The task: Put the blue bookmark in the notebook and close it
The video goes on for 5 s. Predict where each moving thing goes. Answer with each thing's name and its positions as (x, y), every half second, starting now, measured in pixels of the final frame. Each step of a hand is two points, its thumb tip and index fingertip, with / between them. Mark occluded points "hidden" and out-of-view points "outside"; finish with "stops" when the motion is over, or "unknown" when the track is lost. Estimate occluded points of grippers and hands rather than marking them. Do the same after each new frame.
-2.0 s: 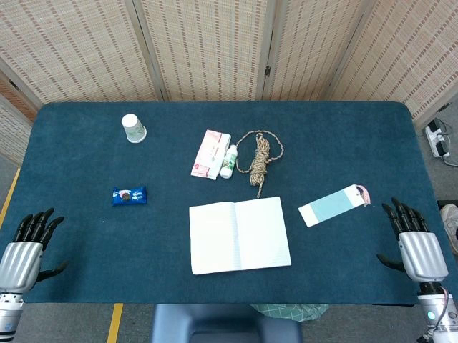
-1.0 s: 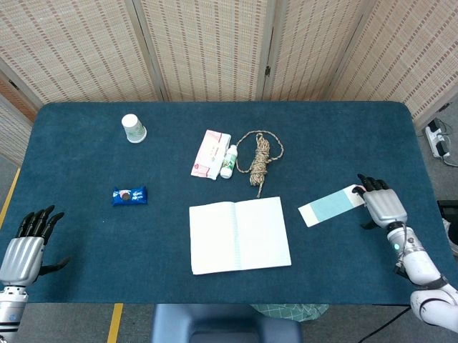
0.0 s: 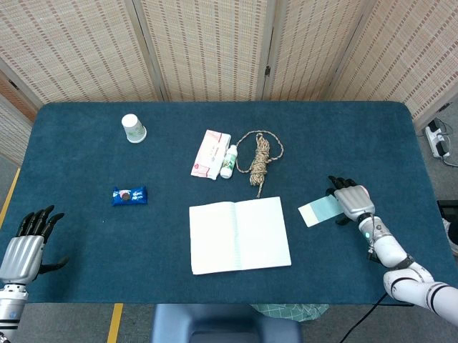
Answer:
blue bookmark with pink tassel: (333, 205) (333, 205) (323, 206) (300, 210) (269, 219) (259, 231) (259, 232) (257, 232) stops
left robot hand: (69, 257)/(64, 214) (68, 258)/(63, 214) (67, 258)/(62, 214) (66, 257)/(60, 214) (63, 256)/(56, 213) (60, 253)/(52, 210) (59, 252)/(50, 209) (59, 251)/(50, 208) (59, 251)/(51, 209) (57, 249)/(49, 209) (56, 248)/(47, 208)
right robot hand: (336, 222)/(326, 192) (332, 222)/(322, 193) (319, 219)/(310, 197) (294, 217)/(284, 203) (265, 227)/(252, 221) (258, 236)/(243, 236) (258, 237)/(243, 238) (258, 237)/(238, 237) (267, 227)/(238, 213) (265, 213)/(246, 188) (256, 214)/(245, 185)

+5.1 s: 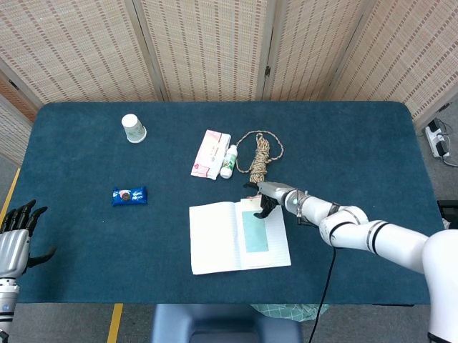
left robot hand: (56, 248)/(47, 207) (57, 249)/(48, 208) (59, 249)/(49, 208) (59, 249)/(50, 208) (65, 253)/(58, 210) (95, 276)/(99, 231) (140, 293)/(152, 256) (180, 295)/(194, 266) (202, 285)/(213, 259) (211, 281)/(223, 256) (215, 278)/(226, 254)
right robot hand: (254, 214)/(245, 186) (255, 220)/(246, 194) (255, 226)/(246, 198) (257, 225)/(247, 199) (267, 209)/(259, 169) (336, 230)/(338, 180) (365, 247)/(373, 195) (361, 252)/(369, 199) (357, 257)/(363, 201) stops

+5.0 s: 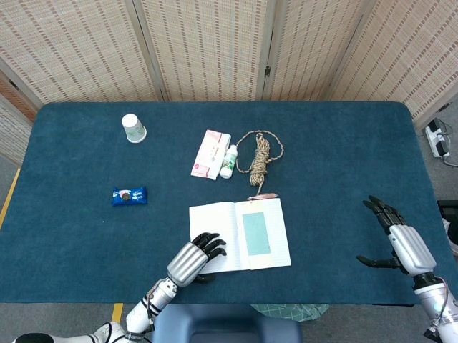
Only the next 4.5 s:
lined notebook: (240, 235) (240, 233) (238, 230) (240, 226) (245, 224) (256, 227) (260, 229) stops
left robot hand: (215, 278)/(226, 254) (213, 272)/(223, 248) (209, 266)/(218, 242) (211, 258)/(218, 232) (220, 251)/(225, 228) (235, 257)/(243, 236) (246, 268)/(257, 246) (211, 249)/(220, 219) (132, 226)/(136, 192) (87, 245)/(86, 209)
right robot hand: (357, 257)/(364, 201) (357, 257)/(364, 202) (356, 258)/(362, 202) (356, 259)/(361, 204) (355, 260)/(358, 205) (354, 262)/(359, 206) (359, 264)/(365, 206) (365, 264)/(370, 207) (366, 260)/(371, 206) (372, 259)/(379, 207)

